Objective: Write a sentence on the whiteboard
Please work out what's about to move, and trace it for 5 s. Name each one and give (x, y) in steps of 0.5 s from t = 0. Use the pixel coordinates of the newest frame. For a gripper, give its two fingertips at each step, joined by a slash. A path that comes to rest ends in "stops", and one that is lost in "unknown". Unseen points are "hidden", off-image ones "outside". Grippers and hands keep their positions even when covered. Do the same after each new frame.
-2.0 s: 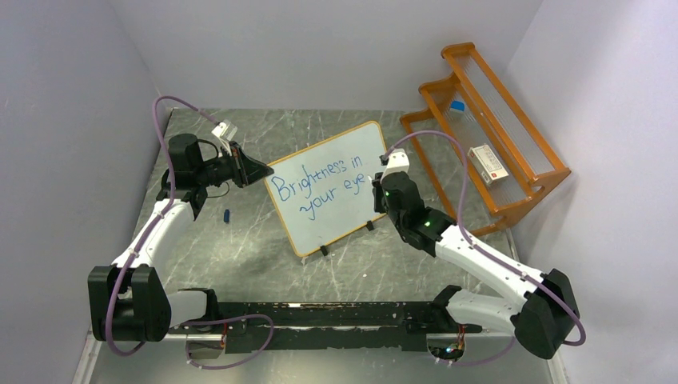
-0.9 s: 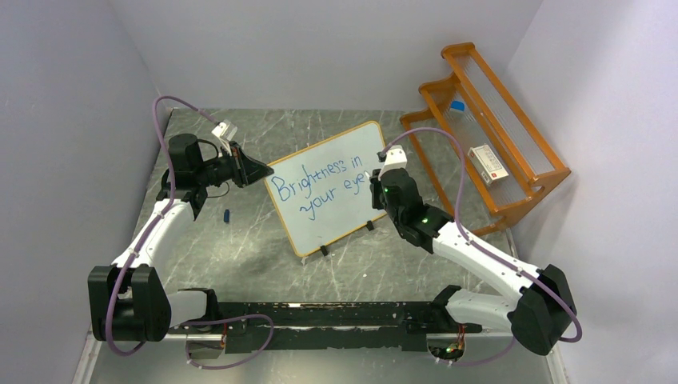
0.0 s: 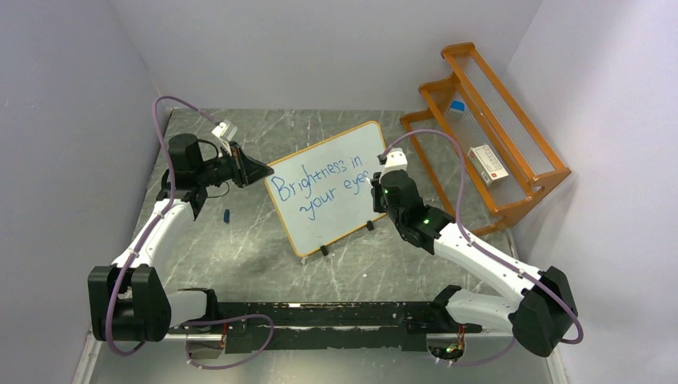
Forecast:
white marker pen: (376, 186) (377, 188) (378, 190) (385, 187) (382, 186) (385, 187) (394, 186) (408, 183) (420, 183) stops
robot's left gripper: (272, 171)/(273, 171) (272, 171)/(273, 171) (272, 171)/(273, 171) (272, 171)/(273, 171) (272, 171)/(273, 171) (272, 171)/(273, 171) (269, 171)/(275, 175) (237, 155)/(257, 160) (207, 186)/(232, 181) (222, 212)/(235, 209) (222, 218)/(230, 216)
robot's right gripper: (374, 189)/(377, 189) (376, 193)/(379, 193) (375, 194)/(378, 194) (383, 191)/(386, 191) (380, 192)/(383, 191) (380, 191)/(383, 191) (391, 184)/(395, 184) (409, 182)/(412, 182) (420, 185)/(424, 184) stops

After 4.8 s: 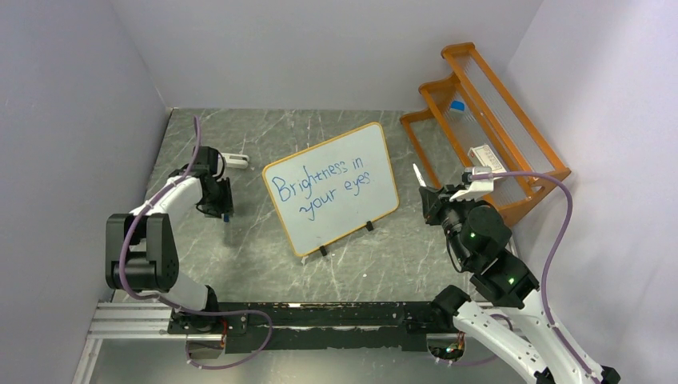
white marker pen: (423, 184) (423, 184) (422, 184) (419, 184) (413, 185) (408, 187) (394, 186) (371, 183) (353, 181) (350, 187) (346, 193)
blue marker cap: (227, 216) hidden hidden hidden hidden hidden hidden hidden (315, 181) stops
robot's left gripper: (222, 216)/(231, 214) (222, 221)/(228, 220) (224, 217)/(228, 217) (228, 216)/(231, 216) (230, 218)/(233, 218) (231, 216)/(231, 216) (232, 185)/(233, 185) (264, 164)/(264, 164) (306, 178)/(306, 179) (306, 175)/(306, 176) (309, 182)/(309, 184)
robot's right gripper: (423, 186)/(426, 186) (422, 186)/(425, 186) (422, 186)/(425, 186) (419, 186)/(422, 186) (418, 187)/(421, 187) (414, 187)/(417, 187) (394, 192)/(397, 191) (368, 190)/(371, 189) (359, 186)/(361, 184) (357, 194)/(358, 192) (354, 197)/(356, 195)

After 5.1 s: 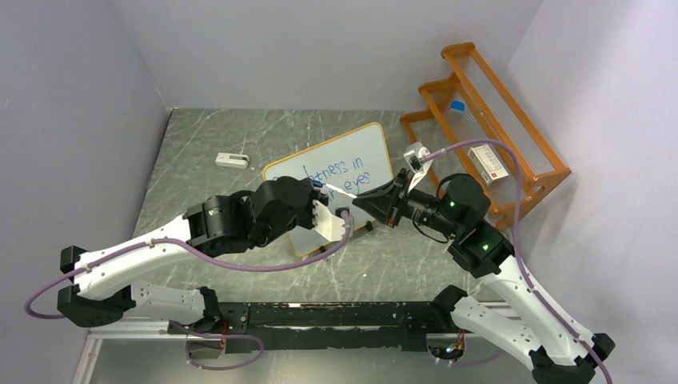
white marker pen: (345, 193) (343, 194) (344, 199) (346, 199) (348, 191) (356, 187) (363, 182) (369, 179) (369, 178) (368, 176) (365, 172)
blue marker cap: (317, 184) (317, 185) (322, 192) (325, 191) (330, 181) (338, 172) (346, 163) (356, 159) (355, 155) (353, 152) (347, 148)
robot's left gripper: (310, 183)/(310, 184) (311, 183)/(311, 184) (317, 190)/(317, 191) (317, 194)/(317, 196) (326, 177)/(324, 202) (298, 164)/(332, 183) (320, 168)/(347, 168) (336, 155)/(356, 150) (355, 154)/(360, 152) stops
robot's right gripper: (354, 198)/(356, 196) (352, 200)/(354, 198) (349, 202)/(351, 200) (347, 205)/(348, 203) (351, 194)/(352, 192) (362, 184)/(364, 182) (368, 180)/(370, 178) (369, 181)/(371, 179) (370, 181)/(372, 179) (370, 180)/(372, 178) (366, 175)/(368, 174)

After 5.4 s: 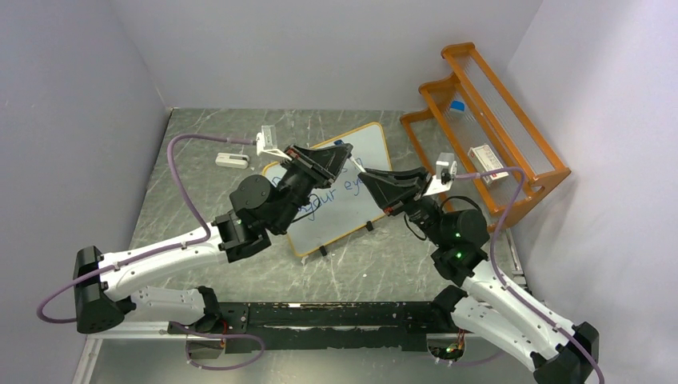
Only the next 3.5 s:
white marker pen: (361, 169) (362, 167) (395, 182) (412, 216) (408, 242) stops
blue marker cap: (342, 145) (350, 150) (388, 166) (412, 197) hidden hidden hidden (412, 229)
robot's left gripper: (352, 149)/(353, 148) (343, 165)/(350, 165) (283, 155)/(309, 153) (228, 166)/(258, 159) (186, 191)/(217, 182) (168, 204)/(202, 197) (147, 205)/(185, 200) (143, 210)/(181, 203)
robot's right gripper: (361, 170)/(363, 168) (365, 174)/(367, 173) (396, 186)/(399, 186) (412, 215)/(415, 217) (409, 236)/(411, 238) (402, 228)/(418, 239) (435, 187)/(466, 202) (461, 189)/(495, 204)

